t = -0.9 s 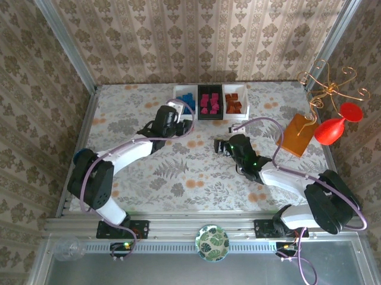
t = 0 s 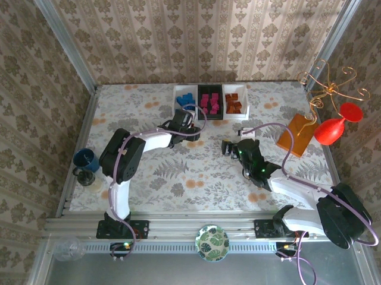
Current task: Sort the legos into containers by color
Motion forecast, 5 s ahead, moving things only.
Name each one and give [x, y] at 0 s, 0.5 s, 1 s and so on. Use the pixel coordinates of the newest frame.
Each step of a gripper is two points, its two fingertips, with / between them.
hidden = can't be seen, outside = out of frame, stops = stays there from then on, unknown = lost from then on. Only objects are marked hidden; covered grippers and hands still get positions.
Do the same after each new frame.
orange lego brick: [192, 125] hidden hidden hidden hidden hidden hidden hidden [238, 102] stops
robot's left gripper: [186, 129]/[197, 132] [186, 129]/[196, 131] [187, 128]/[196, 130] [191, 127]/[197, 129] [209, 120]/[214, 122] [229, 100]/[235, 102] [222, 100]/[234, 105] [176, 123]/[189, 126] [178, 125]/[190, 127] [181, 121]/[191, 124] [187, 127]/[194, 129]
robot's right gripper: [227, 140]/[247, 140] [227, 141]/[247, 140] [228, 141]/[248, 141] [229, 142]/[248, 141] [236, 142]/[256, 143] [246, 145]/[266, 148] [243, 147]/[263, 150] [234, 147]/[253, 148] stops

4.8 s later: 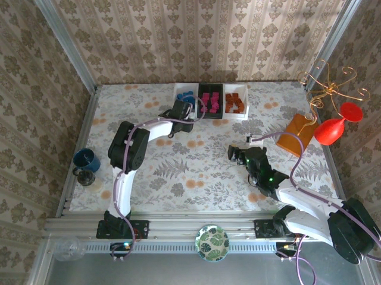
robot's left gripper: [182, 122]/[190, 124] [205, 119]/[213, 122] [228, 96]/[236, 99] [226, 97]/[238, 102] [189, 102]/[206, 108] [126, 131]/[148, 130] [107, 132]/[129, 129] [115, 137]/[135, 137] stops
robot's right gripper: [234, 145]/[253, 146] [238, 144]/[258, 146] [244, 144]/[265, 146] [246, 138]/[267, 141] [242, 130]/[265, 130] [256, 129]/[280, 130] [257, 133]/[280, 133] [255, 132]/[276, 131] stops

